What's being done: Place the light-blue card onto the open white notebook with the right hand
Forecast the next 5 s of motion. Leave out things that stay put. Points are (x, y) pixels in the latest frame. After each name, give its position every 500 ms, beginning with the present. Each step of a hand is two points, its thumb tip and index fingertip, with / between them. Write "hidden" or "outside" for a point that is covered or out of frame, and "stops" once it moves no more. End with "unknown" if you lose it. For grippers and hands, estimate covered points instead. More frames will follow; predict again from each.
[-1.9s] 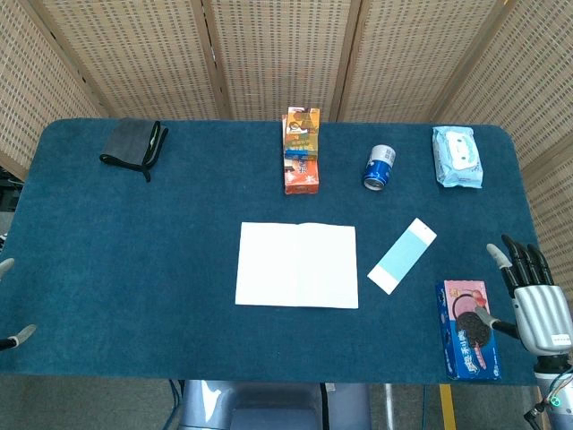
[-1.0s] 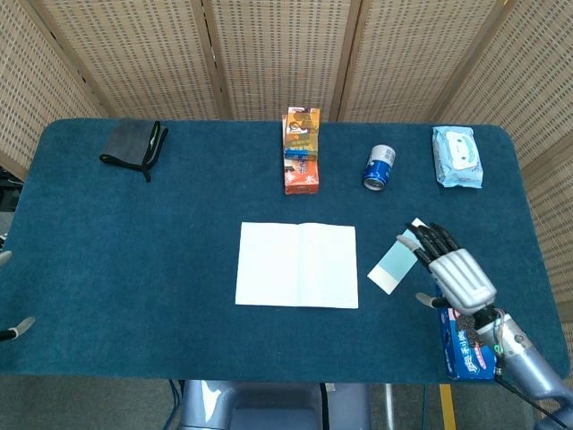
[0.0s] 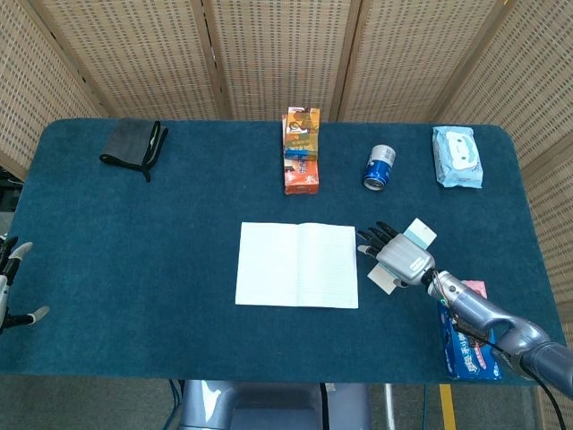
light-blue card with white ends: (402, 256) (402, 256) (403, 255) (403, 255) (404, 256) (403, 259) (391, 242) (354, 229) (299, 235) (279, 247) (278, 252)
left robot hand: (48, 308)/(31, 244) (52, 305)/(38, 242) (55, 305)/(40, 242) stops
right robot hand: (395, 281)/(359, 247) (392, 272)/(364, 249) (392, 267)/(370, 250) (394, 265)/(379, 253) (394, 264)/(382, 254) (392, 265)/(380, 257) (379, 251)/(368, 243) (342, 245)/(330, 239) (288, 262)/(273, 260) (271, 280)/(253, 278) (269, 284)/(250, 280)

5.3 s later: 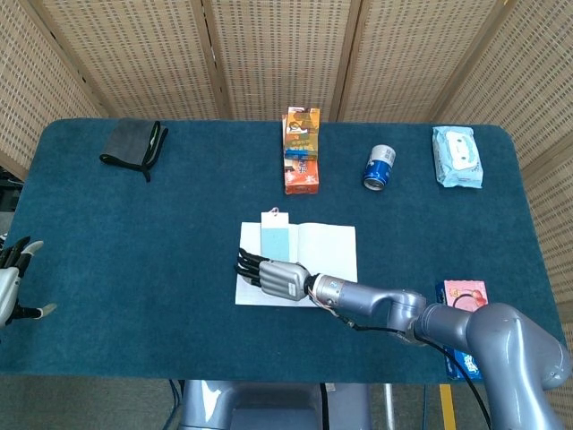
light-blue card with white ends: (275, 254) (275, 255) (275, 255) (275, 255) (275, 255) (280, 259) (286, 264) stops
right robot hand: (267, 283)/(244, 278) (272, 286)/(245, 273) (292, 284)/(259, 258) (295, 286)/(265, 263) (295, 288)/(270, 270) (300, 295)/(274, 278) (304, 302)/(279, 284) stops

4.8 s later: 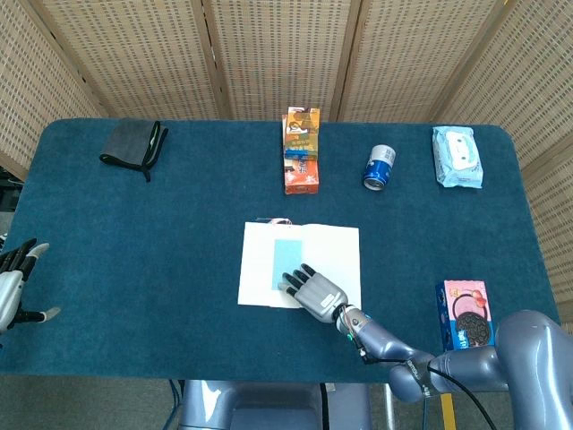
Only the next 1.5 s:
right robot hand: (304, 304)/(278, 286) (303, 301)/(278, 284) (302, 302)/(277, 285) (297, 301)/(263, 273)

